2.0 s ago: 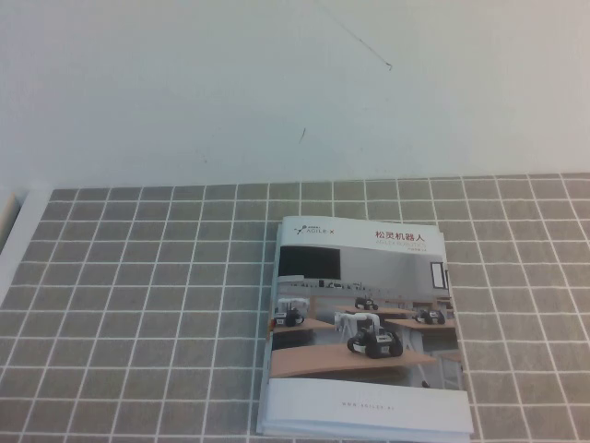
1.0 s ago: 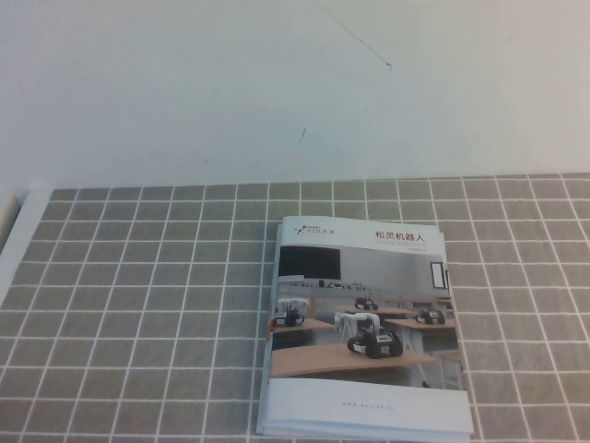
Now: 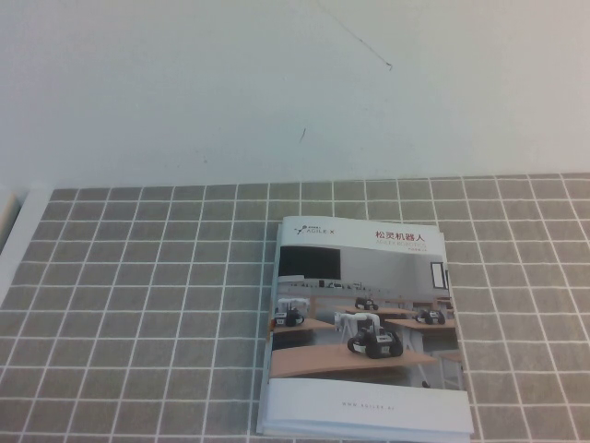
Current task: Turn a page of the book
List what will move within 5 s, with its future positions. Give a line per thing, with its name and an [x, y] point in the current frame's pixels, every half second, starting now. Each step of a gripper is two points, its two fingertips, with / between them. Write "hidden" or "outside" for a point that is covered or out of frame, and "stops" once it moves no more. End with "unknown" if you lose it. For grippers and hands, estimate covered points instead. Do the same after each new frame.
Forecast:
robot's left gripper: outside outside outside outside outside outside outside [155, 222]/[155, 222] [240, 294]/[240, 294] [274, 302]/[274, 302] [281, 332]/[281, 332]
robot's right gripper: outside outside outside outside outside outside outside outside [580, 313]/[580, 313] [449, 314]/[449, 314] [434, 302]/[444, 302]

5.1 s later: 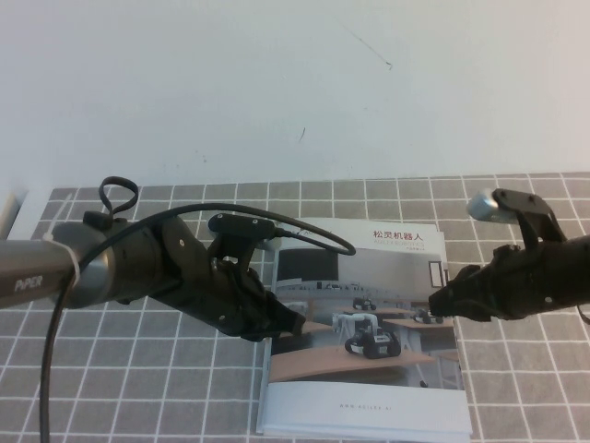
AgileX robotics booklet: [364, 325] [364, 326] [366, 326] [368, 326] [369, 326] [370, 326] [369, 319] [367, 311] [370, 311] [374, 313] [374, 328]
robot's left gripper: [282, 333]/[282, 333] [284, 334]/[284, 334] [287, 333]/[287, 333] [290, 332]/[290, 332] [291, 332]/[291, 332] [291, 332]/[291, 332] [291, 333]/[291, 333] [293, 333]/[293, 333] [297, 335]/[297, 335] [307, 333]/[307, 333] [306, 324]/[306, 324]
robot's right gripper: [430, 309]/[446, 309] [425, 336]/[446, 335] [429, 339]/[449, 338] [436, 333]/[466, 331] [428, 341]/[458, 340] [430, 333]/[461, 333] [423, 324]/[453, 324] [419, 314]/[446, 314] [427, 314]/[454, 311] [440, 306]/[466, 301] [445, 305]/[473, 301]

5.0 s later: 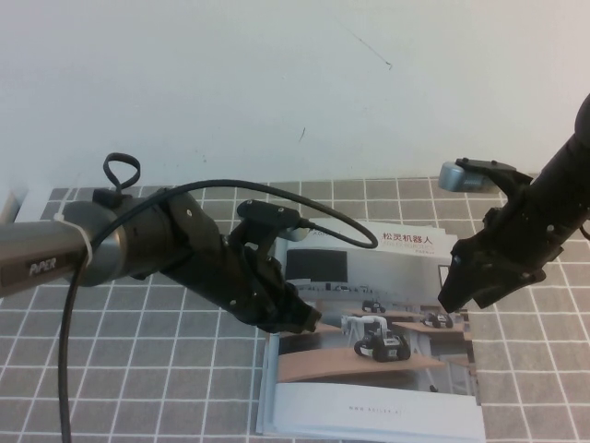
AgileX robotics booklet: [374, 328] [374, 328] [372, 328] [372, 328] [372, 328] [372, 328] [372, 325] [368, 314] [367, 308] [367, 304] [366, 301]
robot's left gripper: [306, 324]/[306, 324] [290, 322]/[290, 322] [290, 329]/[290, 329] [292, 329]/[292, 329] [292, 330]/[292, 330] [292, 330]/[292, 330] [292, 331]/[292, 331] [292, 331]/[292, 331] [292, 331]/[292, 331] [293, 321]/[293, 321] [275, 257]/[275, 257]
robot's right gripper: [445, 305]/[473, 301] [441, 312]/[472, 311] [433, 336]/[464, 337] [430, 332]/[459, 332] [426, 328]/[455, 329] [427, 330]/[456, 329] [422, 322]/[450, 322] [390, 293]/[413, 297] [358, 249]/[373, 263] [345, 216]/[355, 230] [339, 221]/[349, 233]

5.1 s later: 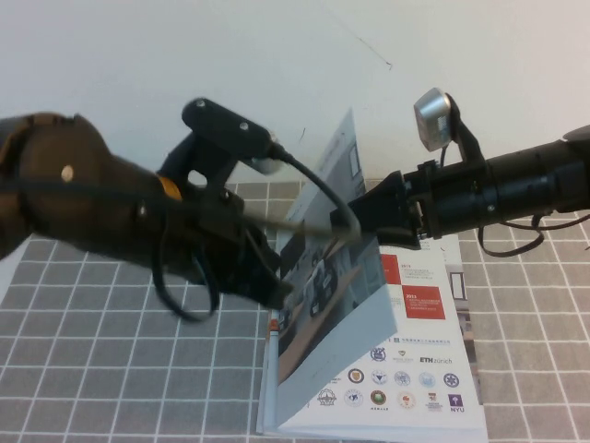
AgileX robotics booklet: [366, 300] [363, 297] [363, 297] [364, 303] [360, 305] [341, 301] [331, 299] [331, 300] [289, 301] [284, 297] [283, 299]
robot's left gripper: [283, 273]/[283, 273] [396, 363]/[396, 363] [384, 393]/[384, 393] [392, 401]/[392, 401] [353, 364]/[353, 364] [299, 328]/[299, 328] [268, 334]/[268, 334] [253, 375]/[253, 375] [229, 428]/[229, 428] outside [233, 324]/[233, 324]
robot's right gripper: [330, 226]/[340, 237] [316, 217]/[324, 227] [315, 210]/[323, 221] [288, 188]/[296, 200] [285, 180]/[292, 193] [293, 127]/[300, 140] [354, 340]/[355, 340] [406, 373]/[406, 373] [416, 375]/[416, 375] [422, 383]/[422, 383] [423, 383]/[423, 383]

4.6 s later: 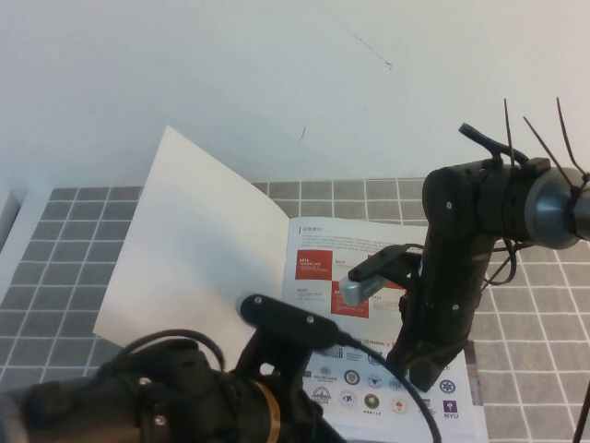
AgileX robotics booklet: [286, 296] [282, 300] [279, 304] [275, 308] [272, 312] stops
robot's left gripper: [308, 432]/[308, 432] [210, 320]/[210, 320] [202, 380]/[202, 380] [192, 336]/[192, 336] [118, 267]/[118, 267] [35, 369]/[35, 369] [36, 383]/[36, 383] [36, 383]/[36, 383] outside outside outside
robot's right gripper: [422, 383]/[422, 383] [423, 383]/[423, 383] [423, 382]/[423, 382] [433, 343]/[434, 342] [469, 217]/[469, 217] outside outside outside outside stops

